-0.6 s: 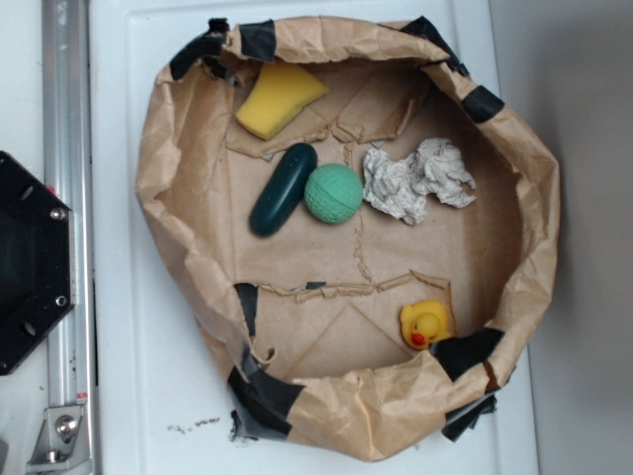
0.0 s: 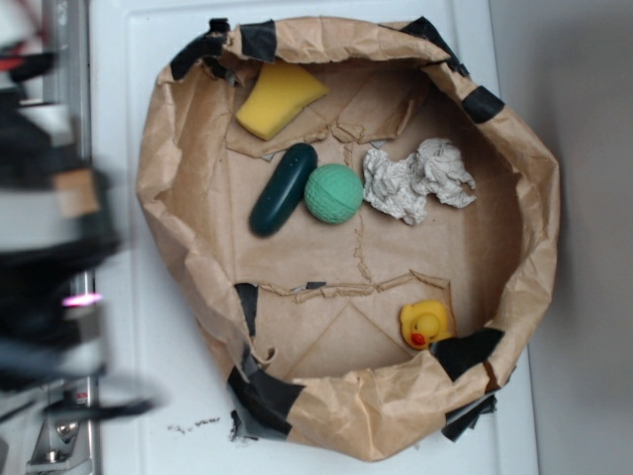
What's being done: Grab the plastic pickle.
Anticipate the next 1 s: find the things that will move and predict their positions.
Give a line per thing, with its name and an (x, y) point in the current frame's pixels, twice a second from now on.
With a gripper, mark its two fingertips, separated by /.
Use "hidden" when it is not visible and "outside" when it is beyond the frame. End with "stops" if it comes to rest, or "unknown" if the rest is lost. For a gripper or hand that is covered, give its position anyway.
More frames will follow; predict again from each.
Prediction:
black robot gripper: (84, 163)/(59, 302) (260, 146)/(223, 250) (304, 156)/(277, 230)

